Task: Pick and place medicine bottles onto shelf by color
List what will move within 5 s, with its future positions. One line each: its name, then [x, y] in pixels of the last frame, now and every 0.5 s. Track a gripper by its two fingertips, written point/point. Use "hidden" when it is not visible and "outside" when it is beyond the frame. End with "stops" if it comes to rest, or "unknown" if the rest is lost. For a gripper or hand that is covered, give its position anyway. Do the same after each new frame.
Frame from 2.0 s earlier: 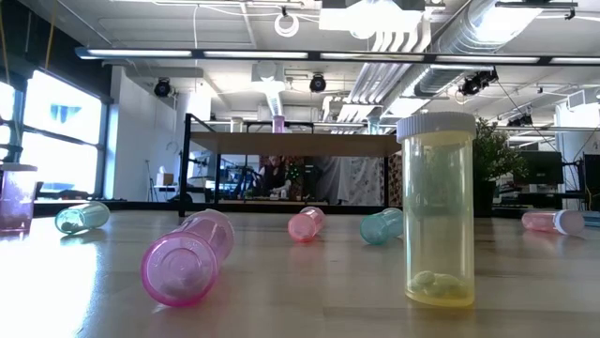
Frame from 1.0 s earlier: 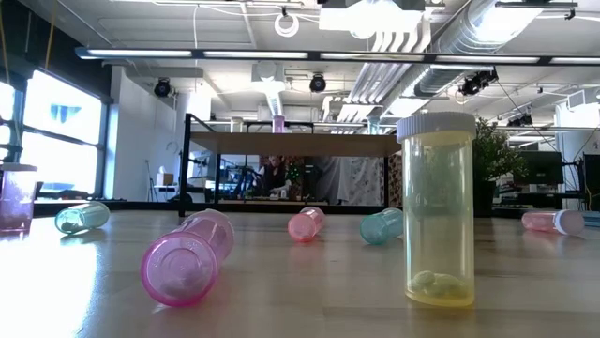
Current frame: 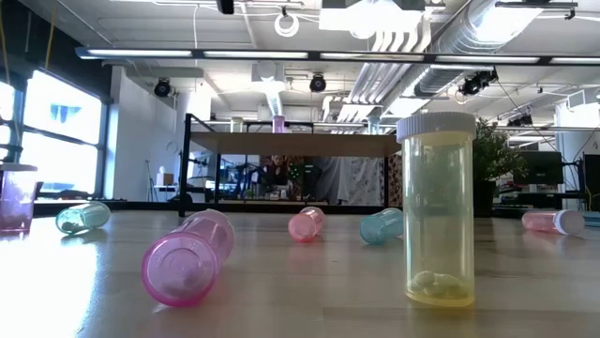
pink pill bottle: hidden hidden [313, 17] [313, 19] [311, 22] [311, 24] [310, 25] [328, 15] [357, 5] [344, 50] [328, 92]
robot's left gripper: outside outside [320, 9]/outside [321, 19]/[323, 11] [320, 21]/[323, 12] [320, 21]/[322, 12] [319, 23]/[323, 12] [299, 20]/[305, 3] [281, 11]/outside [276, 18]/[282, 6] [275, 24]/[282, 12]
robot's right gripper: outside outside outside outside outside/[307, 10] outside/[306, 7] outside/[306, 9] [316, 2]/[318, 10] outside [338, 47]/[342, 52] [318, 91]/[322, 94]

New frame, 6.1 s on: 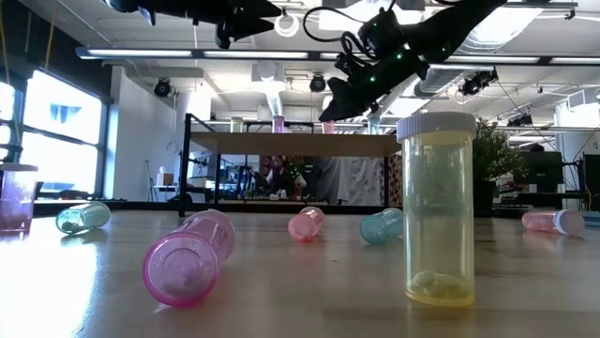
robot's left gripper: [275, 25]/[282, 14] [275, 25]/[282, 14] [275, 25]/[282, 14] [275, 25]/[282, 14] [275, 46]/[281, 34] [257, 67]/[262, 51] [191, 98]/[193, 81] [99, 103]/[86, 88] [38, 128]/[17, 114] [32, 162]/[17, 154] [28, 182]/[16, 176]
robot's right gripper: [321, 121]/[325, 121] [321, 122]/[326, 123] [319, 120]/[327, 121] [321, 106]/[329, 108] [328, 73]/[336, 81] [342, 80]/[351, 91] [346, 88]/[354, 97] stops

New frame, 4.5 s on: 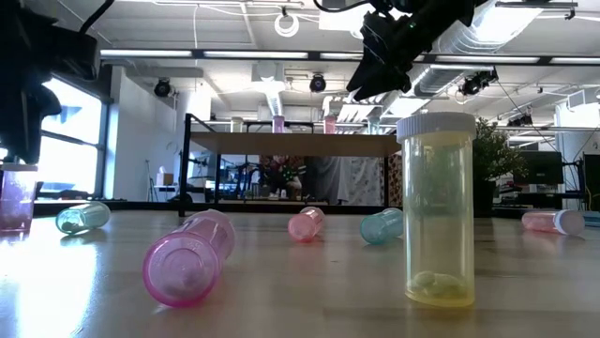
purple pill bottle: [16, 198] [16, 198] [18, 198] [23, 184] [140, 103] [201, 73] [250, 61] [271, 77] [275, 103] [276, 117] [276, 120]
robot's left gripper: [31, 164]/[16, 156] [29, 182]/[18, 176] [23, 190]/[15, 188] [23, 181]/[17, 177] [143, 98]/[144, 92] [210, 61]/[213, 58] [247, 53]/[250, 50] [271, 77]/[273, 75] [275, 107]/[276, 104] [270, 113]/[271, 111] [274, 119]/[275, 117]

